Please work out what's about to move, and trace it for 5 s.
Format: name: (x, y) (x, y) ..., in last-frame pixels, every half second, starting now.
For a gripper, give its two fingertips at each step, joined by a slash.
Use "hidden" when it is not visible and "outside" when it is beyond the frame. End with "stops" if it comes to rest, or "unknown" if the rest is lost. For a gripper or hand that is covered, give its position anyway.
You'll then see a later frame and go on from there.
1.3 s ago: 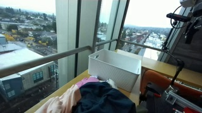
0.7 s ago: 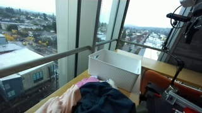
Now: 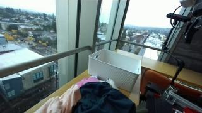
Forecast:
gripper: (188, 44)/outside (188, 44)/outside (188, 44)/outside (188, 44)/outside (188, 44)/outside (184, 44)/outside (170, 49)/(194, 55) (140, 60)/(161, 79) (116, 83)/(124, 106) (119, 86)/(124, 101) (118, 94)/(123, 110)

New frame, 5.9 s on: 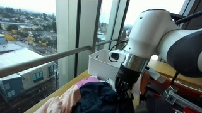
navy blue garment: (104, 100) (111, 85) (120, 65) (132, 34) (137, 35) (133, 45) (130, 56) (128, 65) (126, 73) stops
gripper: (116, 100)/(117, 101) (121, 73)/(121, 74) (134, 24)/(134, 24) (145, 1)/(146, 1) (148, 8)/(148, 9) (140, 25)/(140, 25) (136, 39)/(136, 40) (135, 49)/(136, 51) (135, 45)/(138, 51) (127, 56)/(138, 71) (105, 72)/(112, 89)

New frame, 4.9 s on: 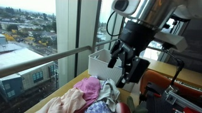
long cream cloth: (108, 92) (108, 92) (109, 94) (114, 97) (114, 90) (118, 71) (127, 48) (130, 31) (127, 21) (121, 34) (117, 46)
off-white textured garment: (110, 99) (111, 99) (111, 100) (117, 101) (117, 98) (112, 96) (111, 101) (113, 94) (114, 88) stops
purple checkered garment with tag: (97, 100) (97, 100) (97, 100) (101, 101) (103, 102) (104, 102) (103, 99) (104, 89) (106, 80) stops
pink garment: (87, 91) (87, 91) (88, 92) (93, 93) (92, 92) (90, 90) (91, 93) (91, 90) (89, 86) stops
gripper: (110, 68)/(118, 86) (100, 81)/(105, 95) (101, 94)/(106, 107) (107, 101)/(109, 108) (114, 86)/(114, 87) (121, 49)/(121, 50) (139, 5)/(139, 5) outside outside (126, 6)/(126, 6) (121, 24)/(122, 24)

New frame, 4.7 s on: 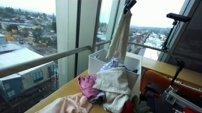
long cream cloth: (119, 39) (116, 49) (115, 55) (114, 62) (113, 66) stops
gripper: (124, 13)/(124, 14) (120, 27)/(121, 27) (117, 31)/(121, 33) (113, 39)/(120, 44) (113, 68)/(124, 80) (118, 86)/(132, 102) (119, 84)/(130, 96) (116, 70)/(126, 79) (117, 58)/(127, 64) (111, 57)/(122, 62) (110, 59)/(122, 64)

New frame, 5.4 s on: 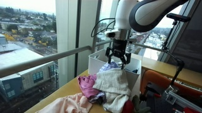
off-white textured garment: (113, 89) (113, 89) (113, 90) (116, 69) (119, 49) (121, 31) (120, 26) (118, 37) (116, 54) (117, 64) (117, 64)
purple checkered garment with tag: (105, 82) (105, 83) (104, 85) (107, 74) (110, 63) (112, 53) (111, 51) (109, 56) (108, 62) stops
gripper: (110, 63)/(122, 69) (110, 70)/(122, 75) (113, 75)/(118, 77) (116, 64)/(117, 65) (123, 39)/(124, 39) (125, 17)/(126, 17) (124, 13)/(125, 13) (123, 22)/(124, 22) (122, 26)/(126, 27) (122, 27)/(131, 30) (122, 35)/(133, 38)

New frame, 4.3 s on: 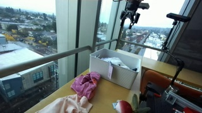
gripper: (122, 26)/(129, 29) (122, 32)/(132, 35) (119, 42)/(132, 45) (114, 58)/(129, 64) (113, 69)/(126, 75) (112, 68)/(125, 74) (111, 66)/(123, 71) (109, 65)/(121, 70) (107, 64)/(118, 69) (107, 65)/(114, 69) (109, 67)/(110, 68)

